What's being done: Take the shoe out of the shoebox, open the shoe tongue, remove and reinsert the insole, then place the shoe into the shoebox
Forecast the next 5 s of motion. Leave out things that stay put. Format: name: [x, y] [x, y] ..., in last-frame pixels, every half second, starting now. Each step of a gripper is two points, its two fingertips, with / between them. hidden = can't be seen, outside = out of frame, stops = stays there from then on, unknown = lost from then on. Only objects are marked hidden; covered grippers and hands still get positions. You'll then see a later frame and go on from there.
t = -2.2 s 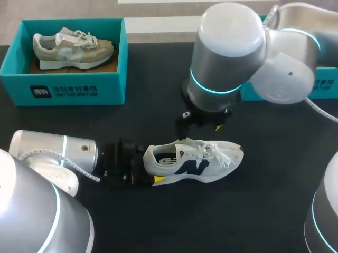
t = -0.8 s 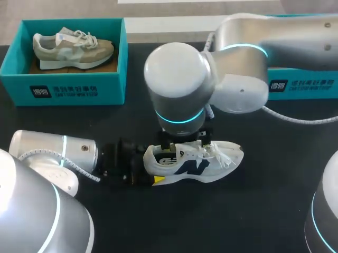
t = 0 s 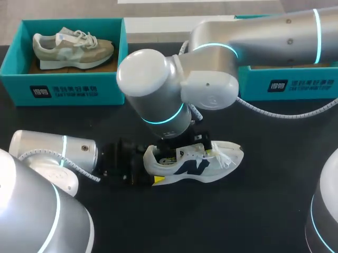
robot's right gripper: [177, 160]/[205, 154] [194, 152]/[207, 148] [202, 148]/[203, 148] [205, 136]/[206, 135] [217, 139]/[218, 138] [224, 141]/[224, 140] [231, 147]/[231, 146] [230, 150]/[243, 137] [206, 143]/[227, 122] [185, 143]/[194, 123] [180, 138]/[180, 138]

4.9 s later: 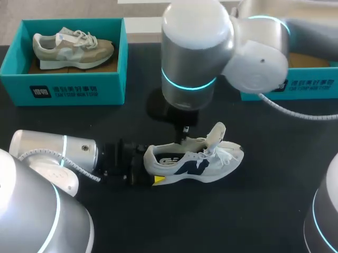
robot's right gripper: [181, 140]/[182, 136] [177, 147]/[177, 147] [175, 156]/[175, 156] [178, 157]/[178, 157] [180, 158]/[180, 158] [181, 160]/[181, 160] [181, 162]/[182, 157] [179, 161]/[181, 153] [177, 163]/[177, 162] [178, 161]/[178, 161] [184, 155]/[184, 155]

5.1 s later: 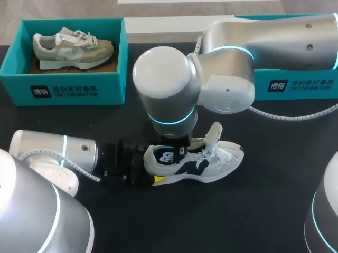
black insole: [193, 160] [193, 158] [193, 158] [193, 158] [192, 157] [189, 154] [186, 152] [179, 151] stops
robot's right gripper: [184, 154]/[184, 154] [184, 144]/[184, 144] [177, 148]/[177, 143] [174, 151]/[173, 141] [173, 152]/[173, 151] [177, 145]/[176, 145] [167, 139]/[167, 139] [158, 141]/[157, 138] [164, 145]/[158, 128] [163, 142]/[161, 129] [168, 144]/[166, 139]

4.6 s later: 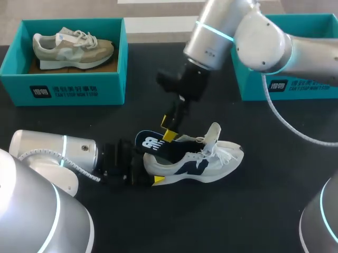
black insole: [179, 151] [179, 151] [179, 151] [179, 151] [179, 151] [178, 151] [165, 124] [159, 107] [156, 97] [154, 87] [156, 86]
robot's right gripper: [166, 143]/[164, 131] [167, 144]/[166, 140] [168, 142]/[166, 137] [164, 146]/[161, 142] [160, 150]/[158, 146] [158, 152]/[157, 151] [143, 115]/[143, 115] [139, 89]/[139, 89] [140, 81]/[140, 81] [144, 66]/[144, 66] [146, 65]/[146, 65]

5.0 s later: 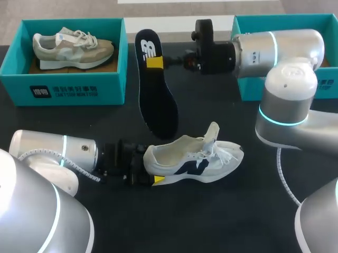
black insole: [156, 86] [167, 70] [173, 65] [176, 72] [177, 85] [178, 98] [179, 104] stops
robot's left gripper: [161, 158]/[164, 179] [161, 158]/[164, 179] [161, 158]/[164, 179] [161, 158]/[164, 179] [161, 158]/[164, 179] [161, 158]/[164, 179] [161, 158]/[164, 179] [157, 157]/[160, 181] [151, 153]/[155, 175] [151, 150]/[155, 172] [151, 138]/[157, 161]
robot's right gripper: [146, 65]/[146, 65] [158, 42]/[157, 42] [162, 37]/[162, 37] [160, 45]/[160, 45] [154, 60]/[154, 61] [162, 68]/[162, 69] [167, 69]/[167, 69] stops

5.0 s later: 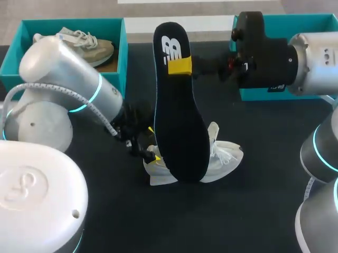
white sneaker with black logo: [193, 161] [193, 161] [193, 161] [193, 161] [193, 161] [193, 162] [190, 159] [184, 153] [180, 149] stops
robot's left gripper: [151, 138]/[157, 161] [152, 138]/[159, 162] [153, 138]/[160, 163] [163, 127]/[169, 150] [178, 130]/[184, 151] [185, 147]/[187, 154] [183, 151]/[183, 152] [182, 143]/[181, 143] [181, 141]/[180, 141] [185, 138]/[184, 137] [184, 145]/[183, 145]

